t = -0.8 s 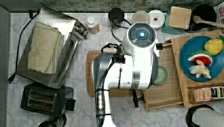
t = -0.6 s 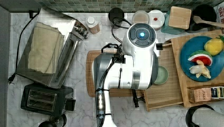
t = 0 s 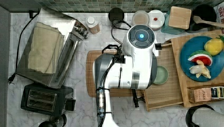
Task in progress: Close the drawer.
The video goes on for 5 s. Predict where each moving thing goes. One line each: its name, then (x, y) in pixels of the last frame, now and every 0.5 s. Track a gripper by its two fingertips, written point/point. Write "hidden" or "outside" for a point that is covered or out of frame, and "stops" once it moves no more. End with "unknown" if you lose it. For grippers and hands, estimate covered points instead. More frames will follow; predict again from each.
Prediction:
wooden drawer with black handle: (157, 77) (157, 77) (157, 77) (157, 77) (157, 77) (157, 77) (158, 77) (160, 76) (165, 75) (175, 73) (183, 72)
small green bowl: (159, 75) (159, 75) (159, 75) (159, 75) (159, 75) (159, 75) (160, 75) (161, 75) (166, 73) hidden hidden
gripper: (130, 60)/(127, 58) (128, 64)/(125, 63) (121, 66)/(118, 66) (119, 71)/(116, 72) (120, 75)/(117, 76) (120, 78)/(118, 79) (120, 82)/(118, 83) (125, 78)/(122, 79) (136, 76)/(134, 77) (152, 73)/(149, 74) (163, 72)/(160, 72)

